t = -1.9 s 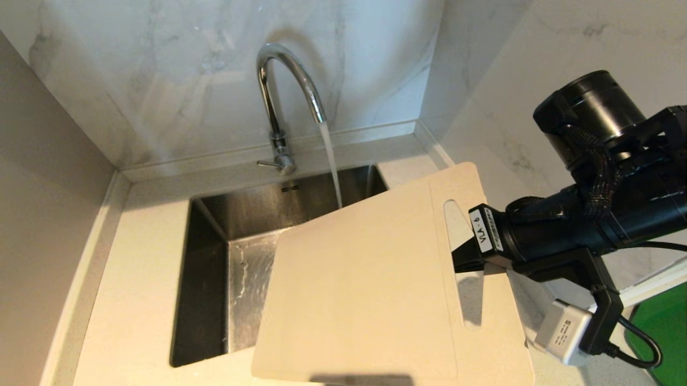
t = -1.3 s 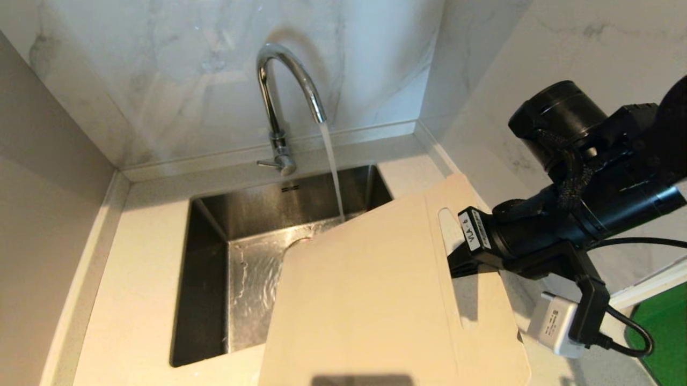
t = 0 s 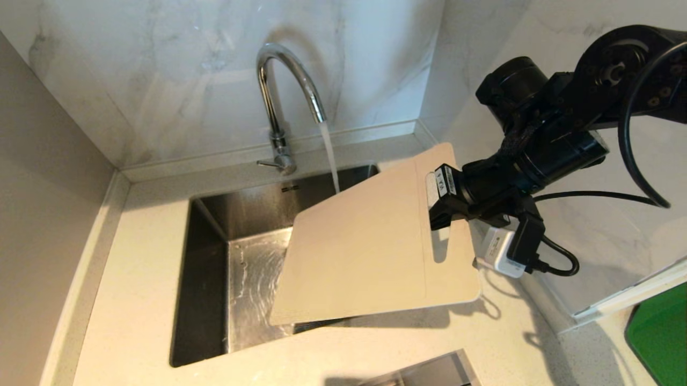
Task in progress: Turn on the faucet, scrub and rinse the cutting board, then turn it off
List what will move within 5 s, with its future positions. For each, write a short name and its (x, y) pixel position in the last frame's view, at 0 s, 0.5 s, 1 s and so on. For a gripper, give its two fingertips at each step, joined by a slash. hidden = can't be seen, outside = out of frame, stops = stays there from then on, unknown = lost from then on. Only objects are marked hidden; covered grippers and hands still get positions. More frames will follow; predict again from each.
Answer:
beige cutting board: (378, 247) (381, 223) (375, 213) (349, 218) (336, 220) (327, 218) stops
robot's right gripper: (431, 229)/(426, 227) (433, 211)/(428, 209) (427, 200)/(422, 198) (400, 205)/(396, 203) (388, 208)/(383, 206) (376, 208)/(372, 207) (373, 208)/(369, 206) stops

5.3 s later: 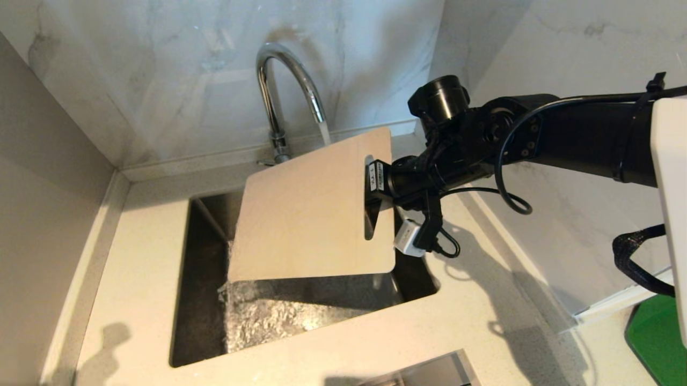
beige cutting board: (317, 214) (318, 214) (316, 212) (314, 215) (303, 228) (293, 241) (289, 245) (293, 244) (303, 245) (314, 245) (307, 247)
yellow and green sponge: hidden hidden (27, 177) (113, 185) (163, 183) (214, 180) (259, 183) (287, 192) (261, 211) (236, 229) (206, 213)
robot's left gripper: outside outside (14, 178)/(16, 178) (120, 193)/(121, 193) (200, 194)/(202, 194) (226, 186)/(227, 186) (264, 172)/(266, 172) (292, 192)/(294, 191) (265, 215)/(266, 215) (236, 230)/(237, 229) (208, 218)/(209, 217)
robot's right gripper: (366, 203)/(362, 202) (367, 202)/(362, 201) (367, 202)/(363, 200) (364, 203)/(360, 201) (360, 207)/(356, 206) (338, 224)/(333, 223) (338, 231)/(333, 230) (343, 223)/(338, 222) (347, 219)/(342, 218) (352, 219)/(348, 218) (355, 219)/(350, 218)

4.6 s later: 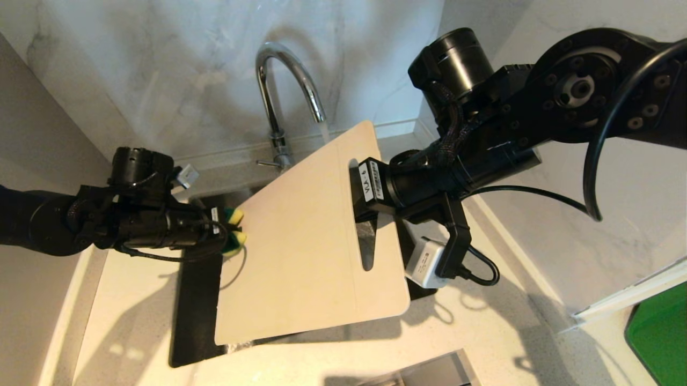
yellow and green sponge: (230, 231) (200, 208) (212, 186) (245, 193) (286, 219) (285, 243) (245, 259) (204, 262) (176, 239) (171, 200) (248, 217)
robot's left gripper: (230, 232)/(231, 231) (201, 211)/(202, 211) (197, 181)/(198, 180) (265, 183)/(266, 182) (304, 218)/(305, 217) (294, 240)/(295, 240) (244, 261)/(246, 261) (204, 271)/(205, 270) (164, 231)/(165, 230) (160, 192)/(161, 191) (251, 216)/(253, 215)
robot's right gripper: (352, 218)/(348, 217) (355, 219)/(350, 218) (355, 221)/(351, 220) (356, 223)/(351, 222) (356, 226)/(351, 225) (358, 218)/(354, 217) (362, 209)/(357, 208) stops

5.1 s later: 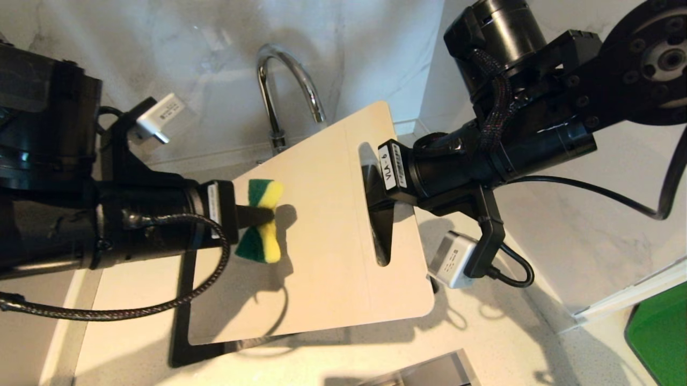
beige cutting board: (307, 238) (317, 232) (322, 229) (317, 231) (312, 233) (314, 236) (331, 231) (335, 221) (334, 216) (332, 215) (328, 215)
yellow and green sponge: (261, 221) (294, 267) (261, 282) (214, 286) (184, 294) (153, 272) (152, 262) stops
robot's left gripper: (266, 220)/(267, 220) (296, 267)/(298, 267) (259, 282)/(261, 282) (209, 286)/(211, 286) (179, 298)/(180, 298) (152, 272)/(153, 271) (151, 261)/(152, 260) (150, 263)/(151, 262) stops
robot's right gripper: (365, 208)/(360, 207) (367, 206)/(362, 204) (367, 203)/(362, 201) (367, 201)/(362, 200) (368, 203)/(363, 201) (374, 207)/(369, 205) (384, 211)/(380, 210) (382, 203)/(379, 202) (378, 202)/(375, 200) (375, 198)/(371, 197) (373, 199)/(370, 198)

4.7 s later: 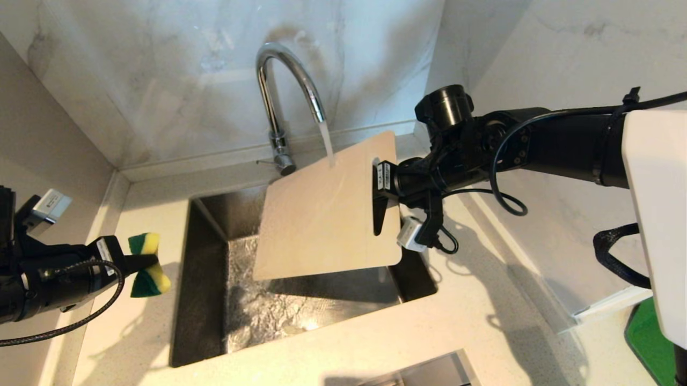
beige cutting board: (332, 214) (324, 216) (318, 218) (314, 220) (323, 238) (324, 238) (312, 245) (308, 259) (312, 271) (316, 282) (335, 287)
yellow and green sponge: (148, 265) (148, 265) (148, 266) (147, 266) (148, 266) (152, 265) (166, 252) (204, 233) (255, 215) (306, 196) (311, 212)
robot's left gripper: (147, 265)/(148, 264) (147, 265)/(148, 264) (147, 266)/(148, 266) (146, 267)/(148, 266) (145, 267)/(147, 266) (153, 267)/(154, 266) (158, 255)/(159, 254) (200, 227)/(202, 226) (259, 212)/(260, 211) (305, 195)/(306, 194) (312, 214)/(314, 214)
robot's right gripper: (374, 200)/(370, 199) (371, 200)/(367, 198) (359, 202)/(356, 201) (357, 204)/(353, 203) (368, 226)/(364, 224) (377, 205)/(373, 203) (372, 206)/(368, 204) (371, 217)/(367, 214) (374, 239)/(369, 238) stops

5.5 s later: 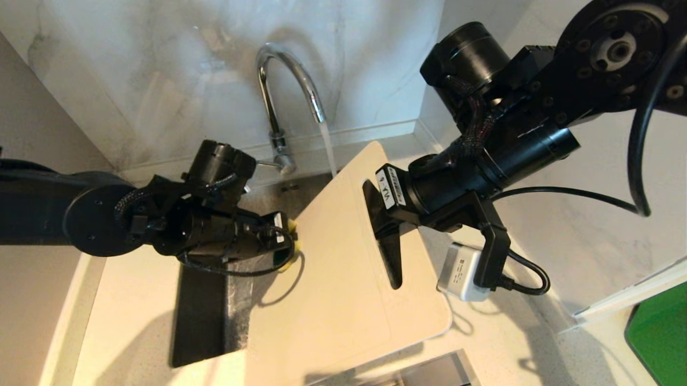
beige cutting board: (345, 285) (341, 282) (331, 279) (326, 278) (327, 280) (345, 282) (347, 280) (338, 278) (328, 278) stops
yellow and green sponge: (284, 244) (243, 270) (212, 265) (230, 224) (284, 218) (299, 263) (258, 290) (224, 295) (200, 283) (240, 267) (293, 270)
robot's left gripper: (284, 245)/(285, 244) (241, 270)/(243, 269) (211, 270)/(212, 269) (208, 210)/(209, 209) (299, 205)/(300, 205) (303, 265)/(305, 265) (261, 297)/(262, 297) (223, 311)/(224, 311) (202, 285)/(203, 284) (229, 240)/(230, 239) (302, 275)/(304, 275)

